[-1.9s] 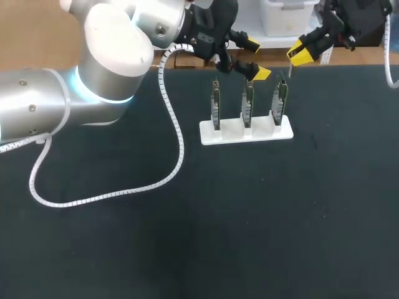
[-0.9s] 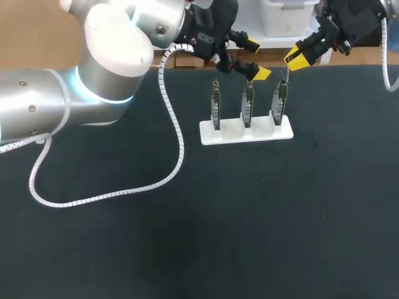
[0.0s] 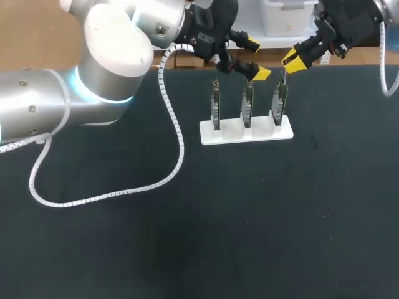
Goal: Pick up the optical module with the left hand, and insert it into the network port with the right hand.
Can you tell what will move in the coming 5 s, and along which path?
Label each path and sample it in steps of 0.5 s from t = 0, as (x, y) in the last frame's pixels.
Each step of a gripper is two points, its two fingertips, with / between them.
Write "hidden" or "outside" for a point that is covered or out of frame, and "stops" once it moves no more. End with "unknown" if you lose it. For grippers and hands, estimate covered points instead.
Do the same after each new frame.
small metal optical module: (286, 72) (286, 72) (286, 72) (285, 72) (284, 71) (284, 69) (284, 70) (282, 68) (282, 67) (284, 64) (284, 68)
robot's right gripper: (286, 68)/(284, 65) (287, 66)/(286, 63) (286, 68)/(285, 65) (285, 67)/(284, 64) (285, 66)/(284, 62) (282, 64)/(281, 61) (285, 66)/(284, 63) (281, 64)/(280, 61) (281, 64)/(280, 60) (282, 60)/(281, 56) (284, 64)/(283, 60)

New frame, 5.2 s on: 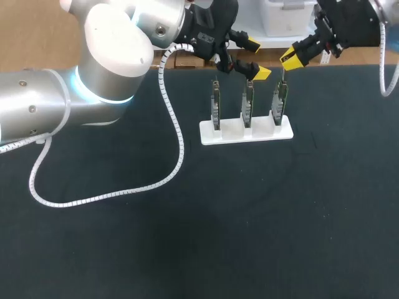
small metal optical module: (284, 70) (283, 71) (283, 73) (282, 76) (282, 81) (282, 85) (282, 85) stops
robot's right gripper: (284, 66)/(282, 62) (282, 67)/(281, 64) (282, 68)/(281, 65) (281, 69)/(280, 66) (281, 70)/(279, 65) (284, 71)/(277, 51) (282, 64)/(280, 56) (281, 60)/(281, 60) (282, 71)/(282, 71) (282, 75)/(282, 74) (282, 77)/(282, 77)

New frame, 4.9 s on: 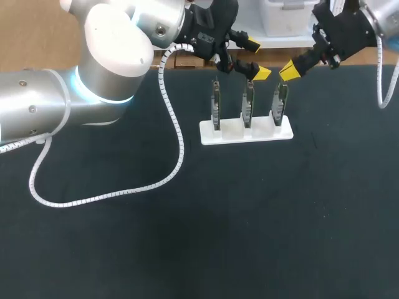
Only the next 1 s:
robot's right gripper: (282, 77)/(282, 77) (280, 70)/(280, 69) (287, 64)/(283, 56)

